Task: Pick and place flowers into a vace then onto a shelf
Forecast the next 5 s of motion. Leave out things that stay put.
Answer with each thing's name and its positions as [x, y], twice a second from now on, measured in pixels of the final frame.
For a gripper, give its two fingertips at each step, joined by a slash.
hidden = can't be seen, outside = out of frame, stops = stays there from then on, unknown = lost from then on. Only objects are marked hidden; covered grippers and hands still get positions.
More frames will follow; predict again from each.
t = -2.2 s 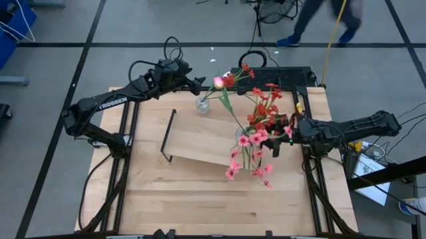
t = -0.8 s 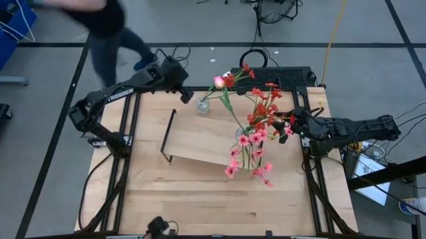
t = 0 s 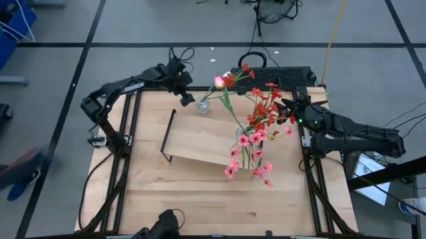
glass vase with red flowers and black and white tulips: [217, 92] [217, 92] [217, 92] [217, 92] [216, 84] [215, 76] [212, 65] [209, 54] [209, 53] [214, 64] [217, 74]
robot's left gripper: [187, 90]/[194, 100] [196, 94]/[200, 105] [201, 95]/[205, 108] [204, 93]/[208, 106] [204, 96]/[206, 103] [205, 90]/[209, 96] [204, 77]/[209, 82] [202, 65]/[207, 69] [206, 73]/[211, 80] [208, 86]/[213, 94] [209, 98]/[215, 106]

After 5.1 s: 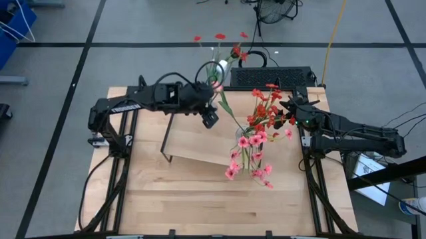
glass vase with red flowers and black and white tulips: [218, 76] [207, 86] [188, 95] [191, 97] [191, 99] [181, 100] [179, 101] [183, 100] [185, 100] stops
robot's left gripper: [209, 99]/[215, 107] [202, 108]/[209, 114] [191, 114]/[198, 120] [191, 123]/[197, 131] [191, 125]/[197, 133] [188, 122]/[195, 132] [190, 120]/[196, 130] [193, 125]/[198, 137] [193, 125]/[198, 139] [187, 118]/[197, 131] [177, 119]/[185, 133]

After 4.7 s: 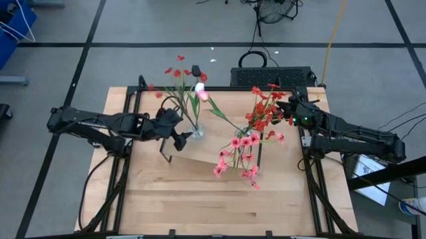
robot's left gripper: [184, 119]/[193, 131] [167, 117]/[176, 130] [159, 114]/[164, 130] [156, 118]/[157, 132] [155, 119]/[155, 131] [157, 121]/[159, 133] stops
robot's right gripper: [269, 103]/[276, 101] [270, 104]/[276, 101] [274, 107]/[279, 104] [291, 112]/[295, 108] [281, 118]/[285, 114] [271, 118]/[275, 112] stops

